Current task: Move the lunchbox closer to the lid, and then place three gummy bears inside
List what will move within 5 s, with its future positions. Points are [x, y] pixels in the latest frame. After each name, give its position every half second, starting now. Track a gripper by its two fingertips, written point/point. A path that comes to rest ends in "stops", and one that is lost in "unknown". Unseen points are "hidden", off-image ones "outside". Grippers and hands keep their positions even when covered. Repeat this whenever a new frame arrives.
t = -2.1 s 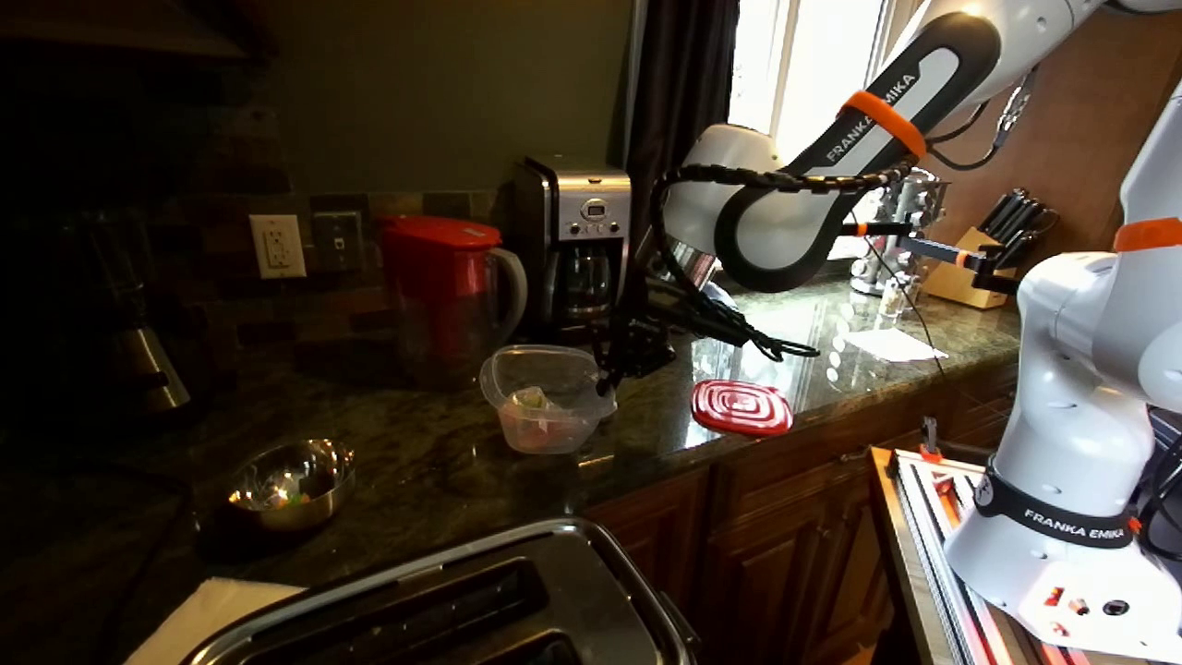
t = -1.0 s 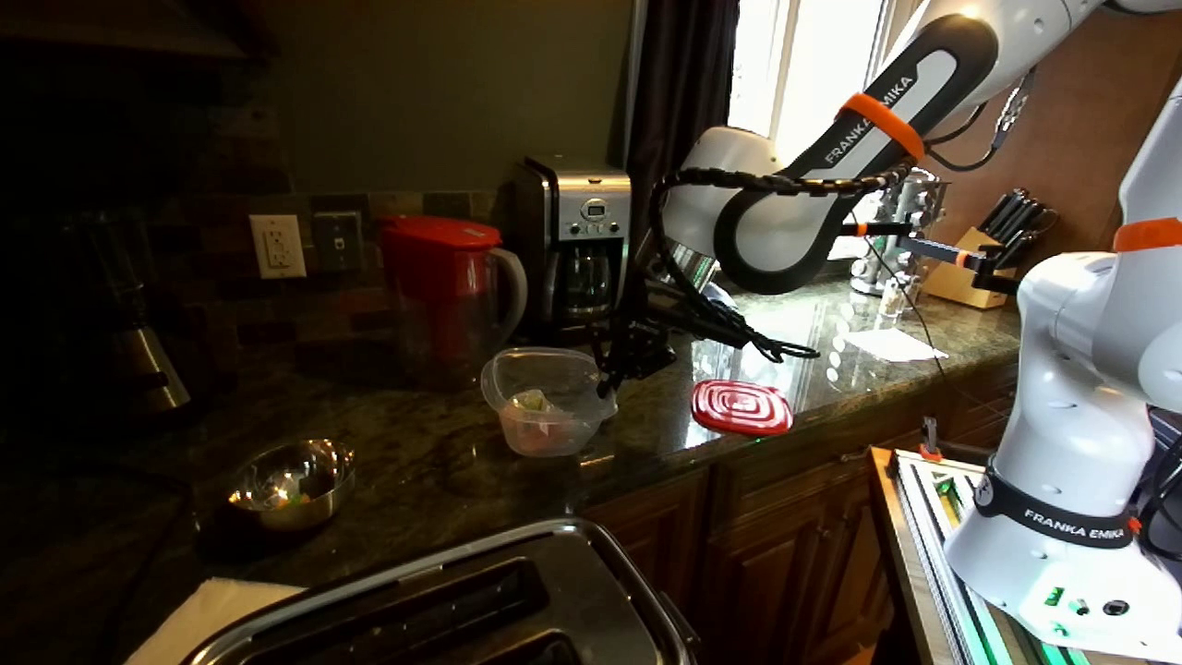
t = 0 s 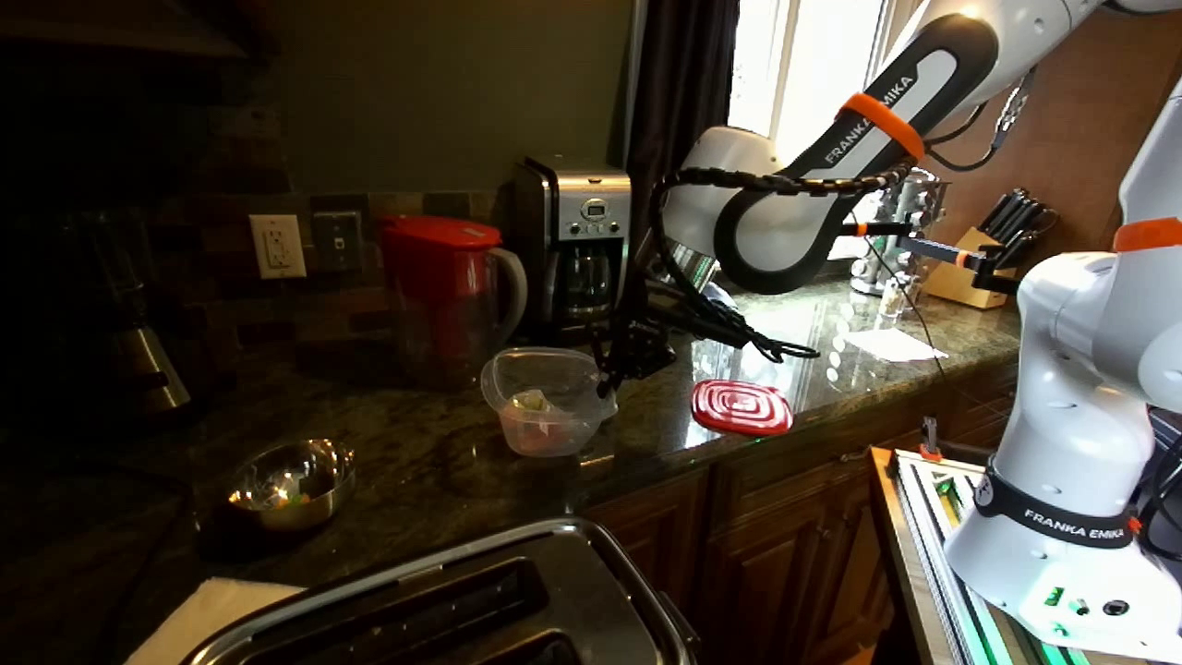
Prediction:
clear plastic lunchbox: [549, 401] [549, 401] [549, 399] [550, 395] [550, 392] [570, 374] [574, 380] [573, 393] stops
gripper: [605, 396]/[602, 395] [605, 396]/[602, 395] [605, 396]/[602, 395] [605, 392]/[602, 391] [606, 390]/[602, 389] [629, 362]/[626, 362] [626, 368]/[623, 368] [630, 386]/[626, 386] [640, 384]/[611, 379] [666, 319]/[613, 301] [706, 314]/[657, 298]

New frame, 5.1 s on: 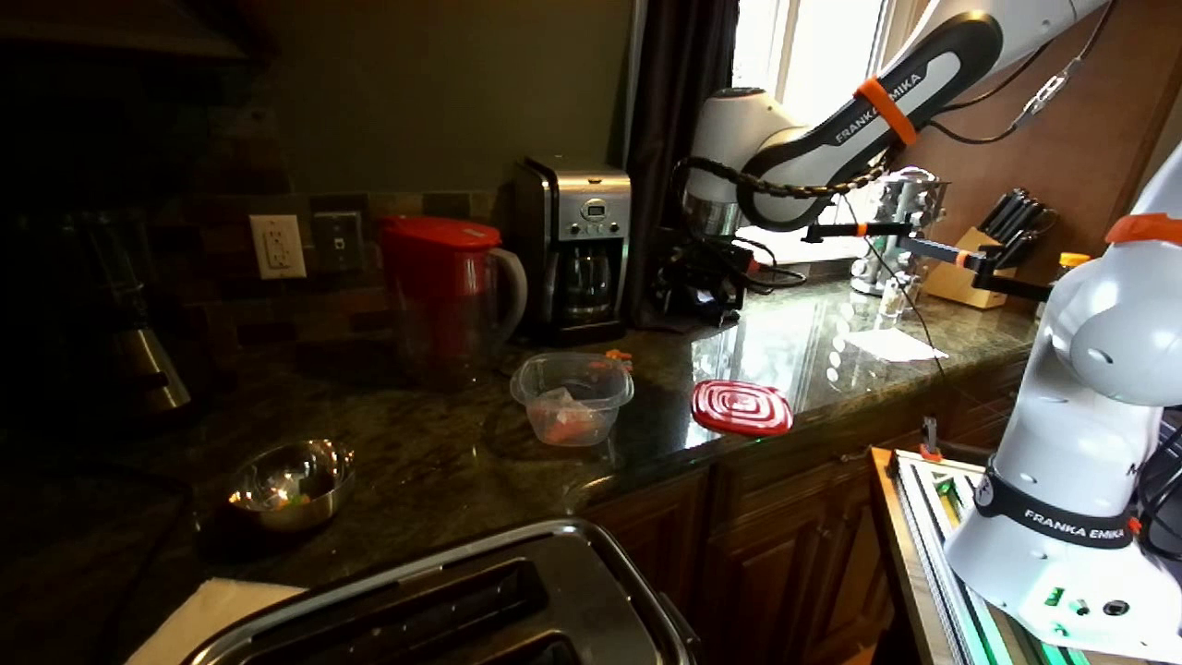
gripper: [715, 324]/[665, 310] [712, 334]/[663, 321] [695, 315]/[648, 306] [655, 341]/[612, 331] [642, 344]/[602, 330] [637, 362]/[599, 347] [634, 365]/[598, 351] [624, 366]/[601, 356] [613, 359]/[607, 356] [618, 348]/[614, 347] [626, 333]/[622, 332]

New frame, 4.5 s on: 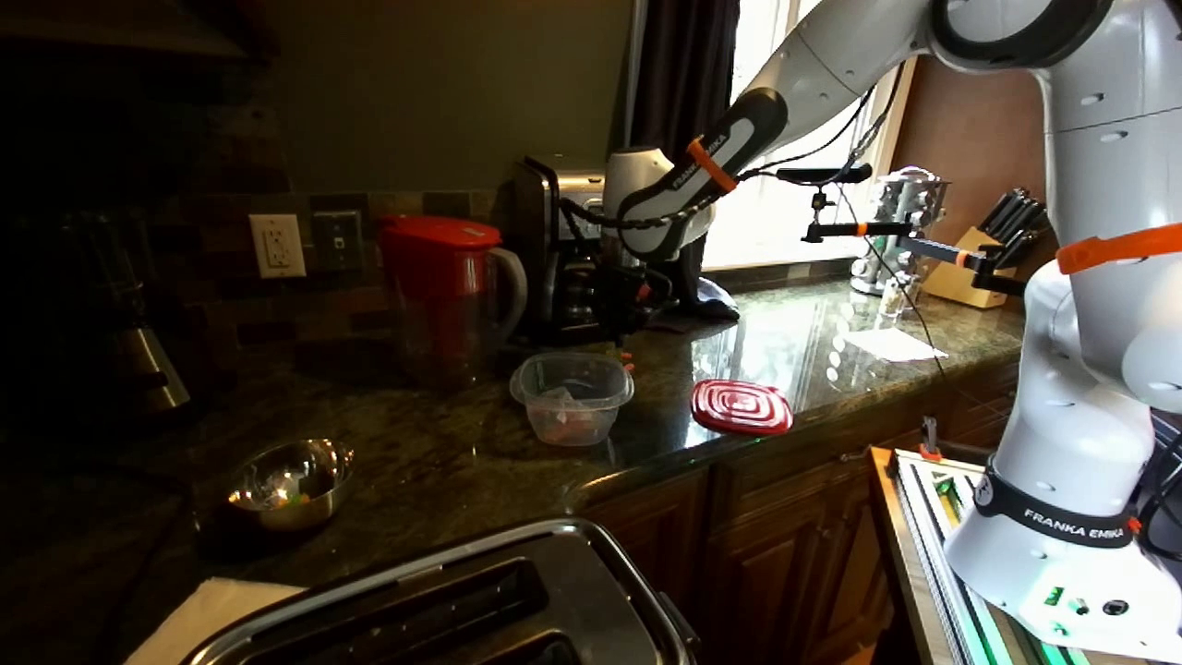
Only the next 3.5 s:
green gummy bear: [619, 344] [609, 341] [600, 339] [597, 343] [603, 349] [603, 360] [600, 373] hidden
gripper: [619, 347]/[615, 346] [626, 331]/[622, 330] [610, 319]/[605, 318] [596, 340]/[571, 337] [606, 340]/[551, 335] [606, 350]/[548, 346] [606, 372]/[549, 368] [612, 373]/[557, 370]

